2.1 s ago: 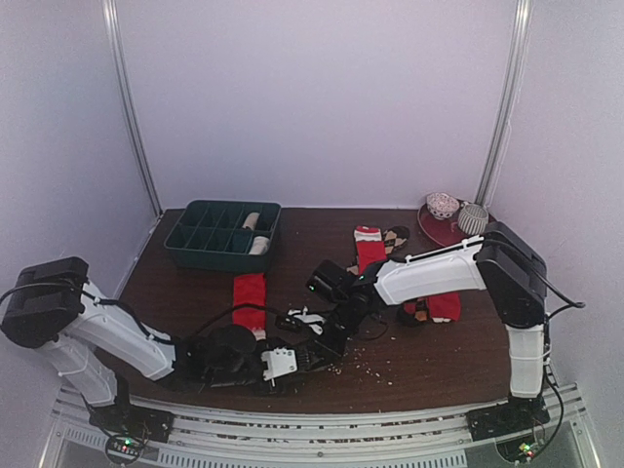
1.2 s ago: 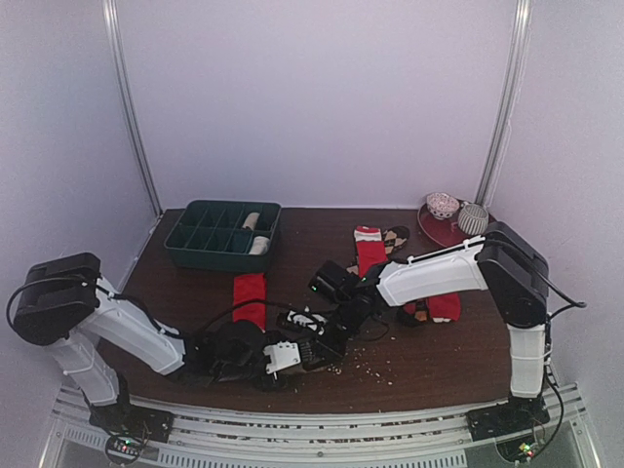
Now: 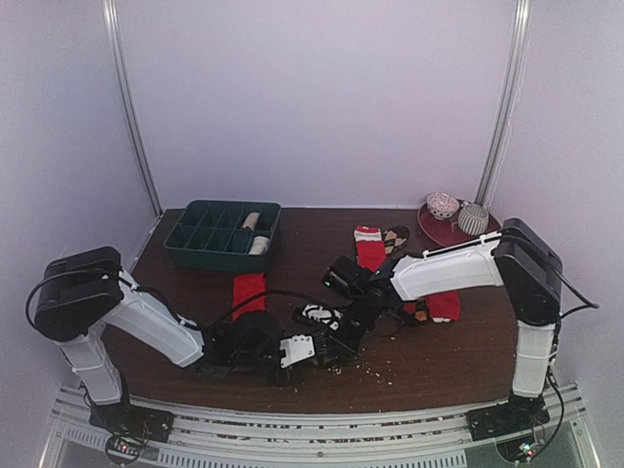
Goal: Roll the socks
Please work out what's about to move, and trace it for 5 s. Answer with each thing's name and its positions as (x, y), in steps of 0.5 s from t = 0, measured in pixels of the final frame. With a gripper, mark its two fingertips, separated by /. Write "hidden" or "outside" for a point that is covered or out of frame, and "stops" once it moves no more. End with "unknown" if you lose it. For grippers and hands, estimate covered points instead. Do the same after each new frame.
rolled tan sock: (324, 357) (308, 318) (294, 242) (254, 229) (217, 221) (213, 225) (217, 234) (219, 237) hidden hidden hidden
left gripper: (319, 365)/(317, 354) (303, 328)/(300, 316) (293, 254)/(287, 244) (257, 239)/(253, 229) (223, 230)/(219, 219) (217, 235)/(212, 226) (221, 239)/(214, 235) (222, 242)/(215, 238) (223, 246)/(216, 243) stops
right gripper: (328, 354)/(339, 362) (362, 316)/(382, 323) (375, 310)/(394, 318) (380, 302)/(397, 311) (384, 297)/(400, 307) (383, 300)/(399, 309) (383, 302)/(399, 312) (384, 306)/(400, 316) stops

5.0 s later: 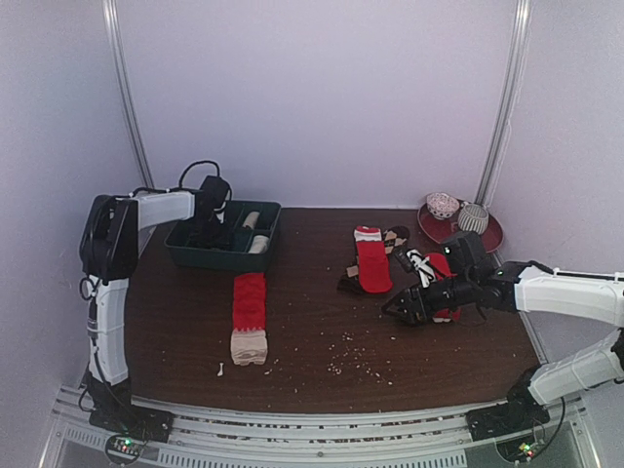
left gripper: (225, 248)/(217, 246) (228, 245)/(212, 244) (228, 246)/(210, 244) (226, 247)/(213, 245) (216, 223)/(206, 222) (223, 235)/(216, 234) (228, 234)/(221, 233) (230, 224)/(224, 221) (230, 206)/(226, 201) (230, 188)/(228, 181) (227, 230)/(224, 219)
right gripper: (381, 309)/(398, 318) (382, 308)/(398, 317) (383, 307)/(398, 317) (384, 307)/(399, 316) (384, 307)/(399, 316) (384, 308)/(399, 317) (384, 309)/(399, 318) (384, 307)/(399, 316) (383, 302)/(399, 311) (382, 297)/(398, 307) (380, 291)/(397, 302)

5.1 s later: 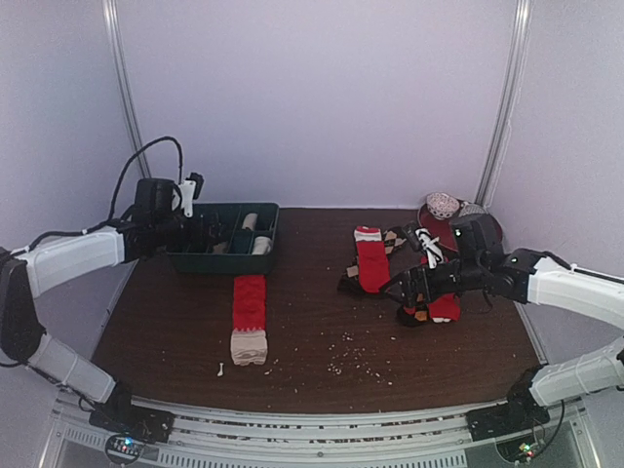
red sock with beige cuff: (249, 319) (249, 319) (249, 319) (257, 321) (279, 325) (301, 330) (311, 332) stops
left gripper: (226, 239)/(223, 226) (226, 277)/(224, 265) (218, 308)/(221, 292) (219, 310)/(222, 294) (228, 308)/(233, 294) (238, 307)/(244, 294) (245, 301)/(255, 287) (248, 311)/(262, 295) (252, 326)/(269, 308) (257, 333)/(274, 317) (264, 340)/(279, 326)
right gripper: (379, 290)/(397, 301) (297, 331)/(323, 340) (246, 345)/(267, 352) (247, 343)/(264, 351) (271, 342)/(288, 352) (294, 342)/(312, 354) (306, 294)/(322, 316) (345, 322)/(356, 344) (326, 386)/(343, 400) (316, 384)/(332, 396) (308, 378)/(323, 388)

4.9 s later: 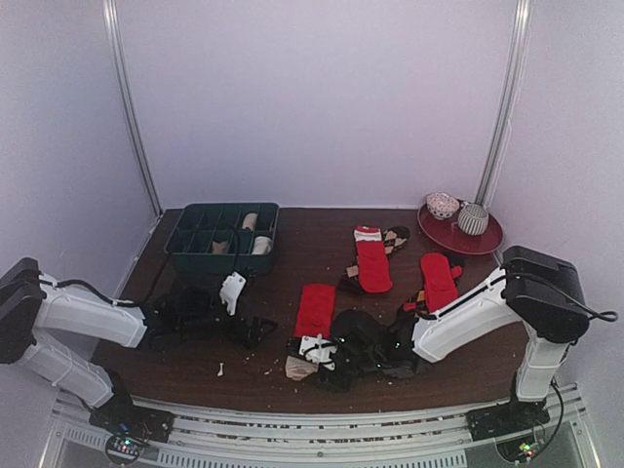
red sock with beige cuff: (311, 332) (312, 335) (314, 337) (315, 339) (316, 338) (315, 336) (315, 336) (316, 341) (317, 346) stops
left gripper: (262, 338)/(278, 324) (277, 354)/(285, 341) (293, 369)/(293, 358) (307, 379)/(301, 371) (315, 368)/(311, 364) (319, 368)/(315, 363) (319, 368)/(315, 363) (305, 375)/(303, 369) (296, 383)/(293, 375) (304, 387)/(296, 375) (301, 387)/(309, 377)
right gripper: (308, 378)/(323, 388) (309, 378)/(321, 385) (311, 377)/(319, 382) (313, 376)/(318, 379) (319, 374)/(326, 378) (327, 370)/(339, 376) (324, 370)/(334, 377) (318, 376)/(324, 381) (312, 382)/(317, 386) stops

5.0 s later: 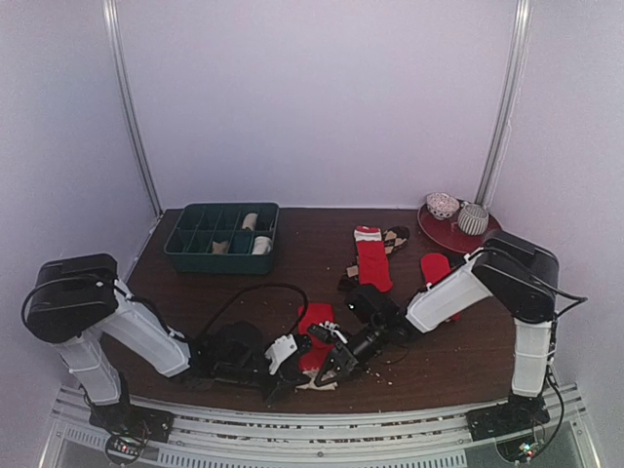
red sock with beige cuff: (317, 346) (311, 344) (312, 346) (312, 346) (312, 346) (311, 347) (308, 350) (303, 357) stops
left gripper: (300, 387)/(311, 377) (310, 379)/(306, 373) (307, 383)/(305, 376) (307, 383)/(305, 376) (307, 383)/(305, 376) (300, 384)/(300, 376) (281, 387)/(286, 377) (277, 392)/(278, 383) (297, 396)/(292, 390) (298, 397)/(293, 391) (293, 394)/(292, 389)
right gripper: (316, 381)/(321, 385) (323, 382)/(338, 388) (317, 386)/(330, 393) (319, 389)/(332, 399) (319, 391)/(332, 401) (316, 388)/(327, 397) (312, 385)/(323, 390) (305, 388)/(311, 393) stops

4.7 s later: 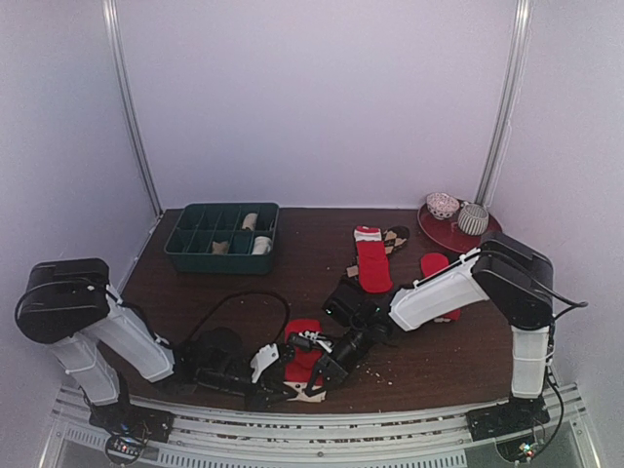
red sock with beige cuff: (304, 360) (306, 360) (306, 360) (306, 360) (307, 360) (307, 358) (308, 357) (308, 357) (311, 355) (315, 354) (317, 355)
left gripper: (299, 394)/(295, 389) (288, 394)/(288, 389) (292, 398)/(290, 392) (300, 397)/(296, 391) (303, 393)/(299, 387) (305, 390)/(302, 384) (307, 388)/(305, 382) (307, 388)/(305, 382) (291, 384)/(291, 377) (290, 382)/(291, 376) (302, 394)/(297, 376)
right gripper: (306, 392)/(311, 396) (305, 392)/(311, 396) (305, 393)/(311, 396) (305, 393)/(311, 397) (308, 392)/(316, 396) (314, 391)/(324, 395) (320, 390)/(332, 395) (320, 391)/(336, 400) (318, 389)/(332, 396) (321, 386)/(327, 391) (322, 386)/(328, 391)

